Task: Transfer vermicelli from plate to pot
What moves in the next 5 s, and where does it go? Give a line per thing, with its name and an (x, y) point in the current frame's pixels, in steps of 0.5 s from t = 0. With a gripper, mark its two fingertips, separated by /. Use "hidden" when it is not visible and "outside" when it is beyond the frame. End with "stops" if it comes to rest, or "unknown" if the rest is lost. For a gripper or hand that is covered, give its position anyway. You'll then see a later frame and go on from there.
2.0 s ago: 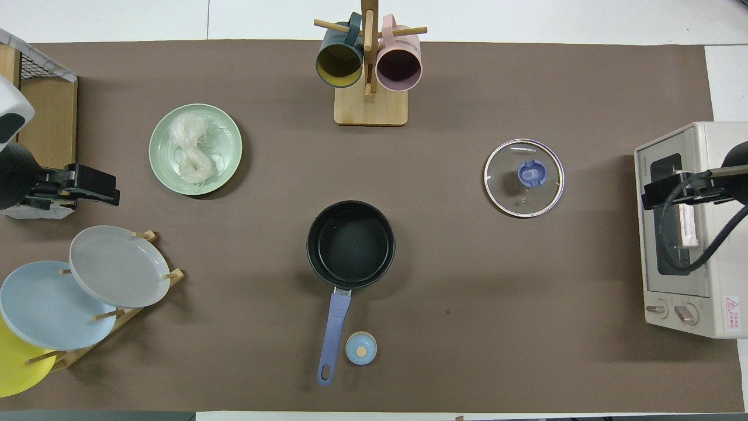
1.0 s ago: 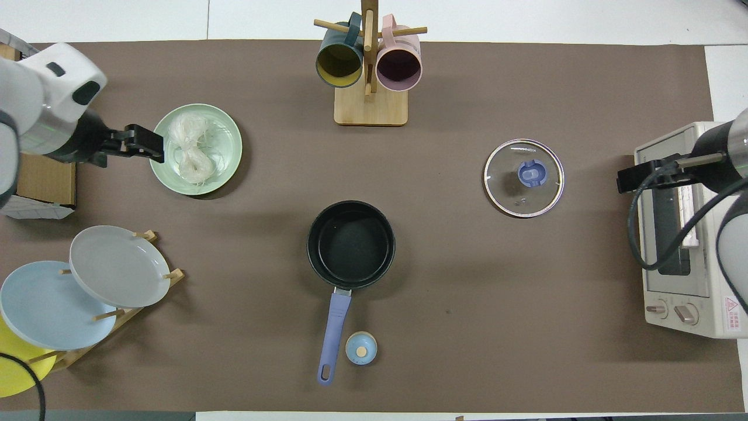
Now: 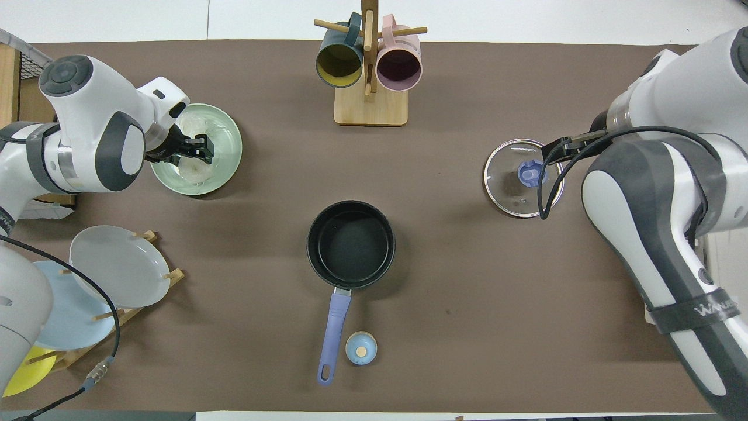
white vermicelli bundle: (193, 147) (197, 139) (261, 190) (342, 244) (352, 247) (351, 246) (349, 247) (349, 247) (349, 247) (349, 247) hidden
glass lid with blue knob: (524, 178) (524, 178) (524, 178) (524, 178) (524, 178) (523, 178) (521, 177) (511, 176) (469, 182) (401, 209) (358, 233)
robot's left gripper: (206, 156)/(176, 159) (197, 143)/(186, 145) (264, 198)/(250, 202) (344, 253)/(332, 256) (359, 255)/(349, 257) (360, 248)/(346, 251) (303, 199)/(252, 208) (138, 177)/(76, 182) (112, 185)/(49, 189) (112, 189)/(49, 192) (108, 190)/(44, 194)
robot's right gripper: (601, 149)/(550, 159) (585, 156)/(538, 164) (567, 159)/(522, 168) (550, 164)/(509, 172) (547, 165)/(506, 173) (542, 166)/(509, 174) (539, 166)/(512, 174) (534, 159)/(506, 168) (492, 166)/(460, 175) (434, 192)/(399, 197) (392, 218)/(356, 221)

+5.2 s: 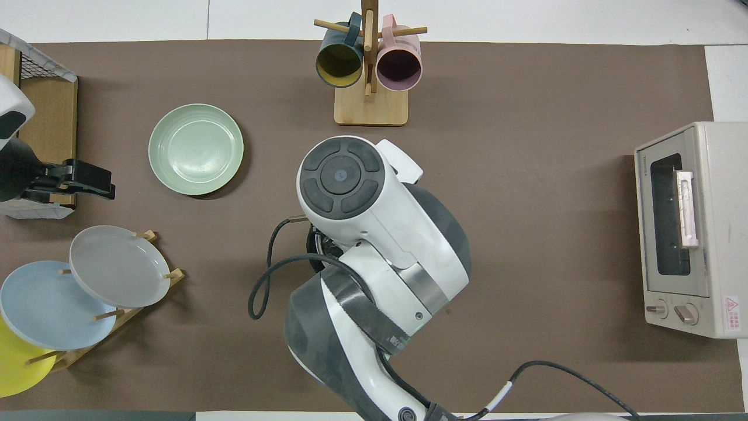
robot's right gripper: (382, 226)/(347, 228) (363, 233)/(328, 234) (362, 235)/(329, 236) (363, 236)/(331, 237) (364, 237)/(332, 237) (366, 237)/(332, 238) (383, 216)/(334, 215) (494, 172)/(436, 172) (636, 175)/(569, 176) (700, 195)/(629, 197) (738, 219)/(667, 224)

